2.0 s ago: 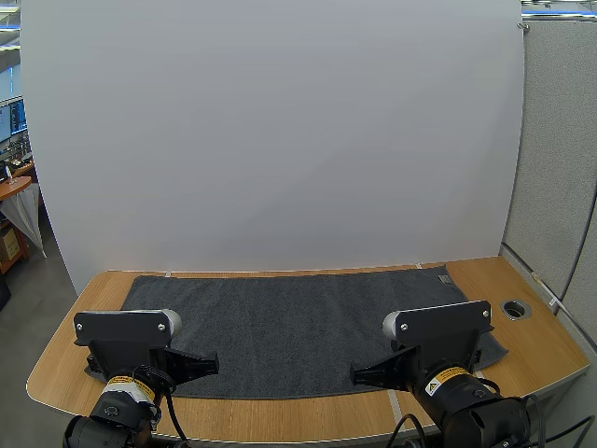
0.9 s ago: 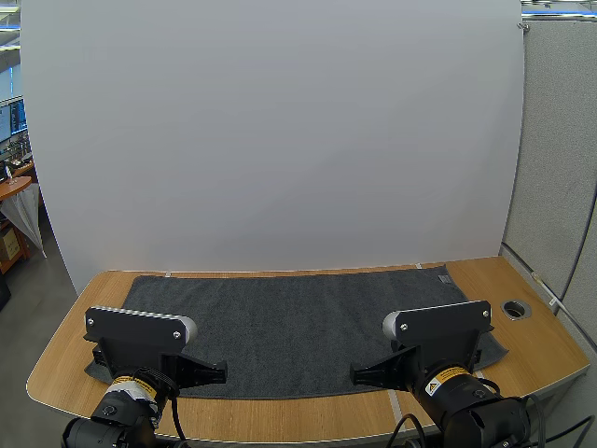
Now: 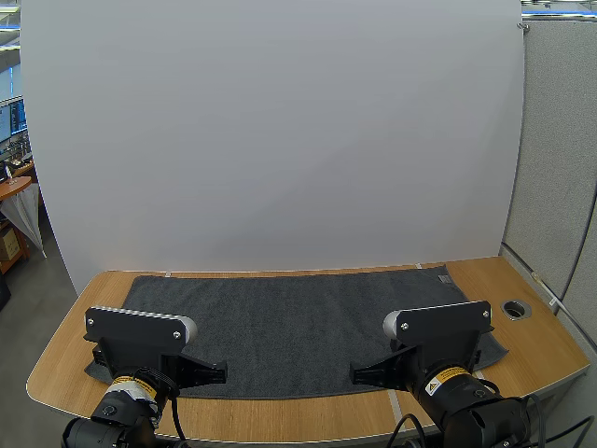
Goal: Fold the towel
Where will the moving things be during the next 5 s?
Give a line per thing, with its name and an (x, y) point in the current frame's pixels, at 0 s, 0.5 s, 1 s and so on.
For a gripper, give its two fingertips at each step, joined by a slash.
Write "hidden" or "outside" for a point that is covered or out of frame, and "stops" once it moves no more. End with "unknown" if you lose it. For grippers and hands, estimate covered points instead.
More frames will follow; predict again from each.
robot's right gripper: (399, 344)/(399, 344) (426, 283)/(426, 283) (438, 285)/(438, 285) (436, 283)/(445, 281) (431, 285)/(477, 274) (449, 249)/(497, 244) (470, 225)/(513, 229) (470, 229)/(507, 235) (462, 243)/(494, 250) (468, 245)/(496, 247) (459, 257)/(485, 257)

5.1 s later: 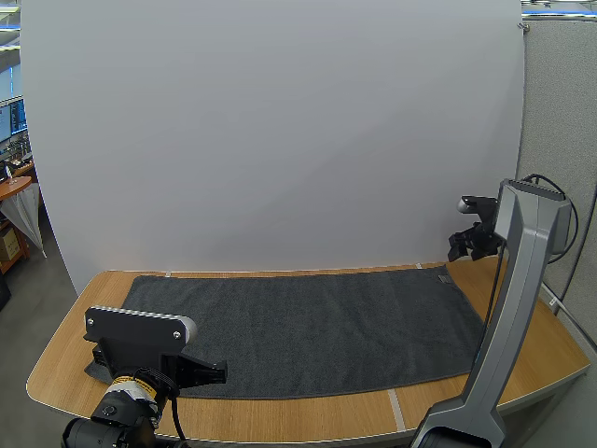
dark gray towel: (298, 333) (298, 333) (298, 333) (298, 333) (298, 333) (298, 333) (298, 333) (298, 332) (298, 331) (290, 330) (279, 328)
robot's right gripper: (456, 258)/(481, 258) (444, 261)/(468, 263) (437, 266)/(461, 269) (425, 266)/(447, 271) (422, 268)/(444, 274) (421, 266)/(442, 272) (420, 264)/(439, 271) (430, 268)/(431, 268) (433, 253)/(434, 253) (403, 220)/(403, 220) (358, 209)/(358, 209)

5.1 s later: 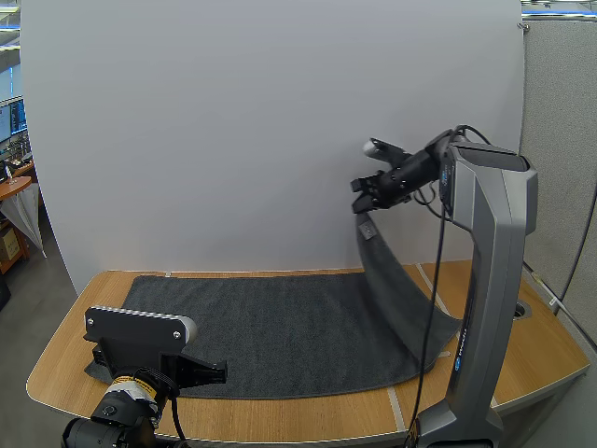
dark gray towel: (277, 328) (257, 329) (237, 329) (226, 331) (220, 332) (217, 332) (213, 333) (210, 335) (207, 335) stops
robot's right gripper: (352, 210)/(352, 210) (291, 217)/(291, 217) (242, 222)/(242, 222) (188, 238)/(188, 238) (181, 260)/(181, 260) (160, 272)/(160, 271) (150, 257)/(150, 257) (141, 260)/(142, 260) (135, 257)/(135, 257) (139, 261)/(139, 261) (123, 269)/(123, 269)

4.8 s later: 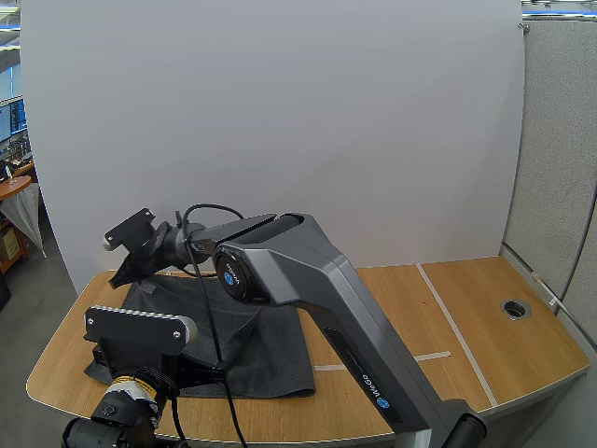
robot's right gripper: (125, 268)/(125, 268) (131, 259)/(131, 258) (135, 266)/(135, 266) (127, 268)/(127, 268) (127, 268)/(127, 268) (125, 269)/(129, 267) (111, 267)/(137, 248) (110, 221)/(138, 205) (168, 160)/(168, 160) (219, 153)/(219, 153) (299, 148)/(299, 148)

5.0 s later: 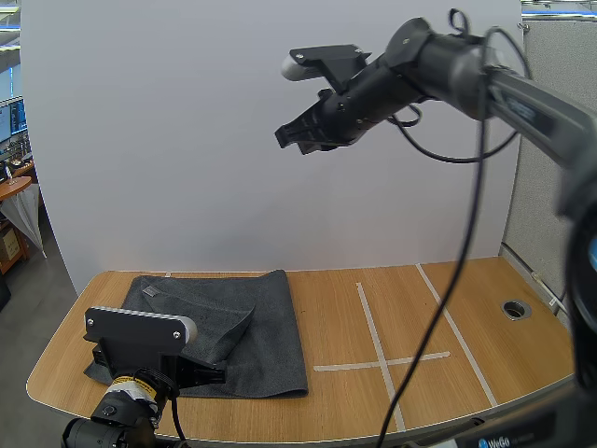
robot's left gripper: (176, 331)/(176, 331) (176, 331)/(176, 331) (176, 331)/(176, 331) (176, 331)/(176, 331) (171, 309)/(171, 309) (129, 263)/(129, 263) (174, 280)/(174, 280) (201, 266)/(236, 289) (231, 279)/(260, 301) (244, 284)/(270, 304) (244, 292)/(270, 310)
robot's right gripper: (299, 148)/(299, 148) (323, 170)/(323, 170) (337, 208)/(337, 208) (366, 202)/(366, 202) stops

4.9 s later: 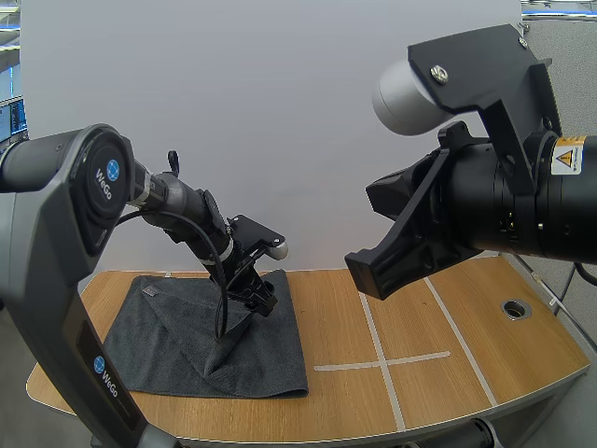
robot's left gripper: (244, 291)/(269, 309) (246, 292)/(271, 309) (256, 299)/(260, 301) (250, 308)/(250, 308) (216, 305)/(216, 305) (179, 306)/(179, 306) (142, 323)/(142, 323) (109, 331)/(110, 331) (87, 341)/(87, 341) (94, 338)/(94, 338) (84, 332)/(106, 339)

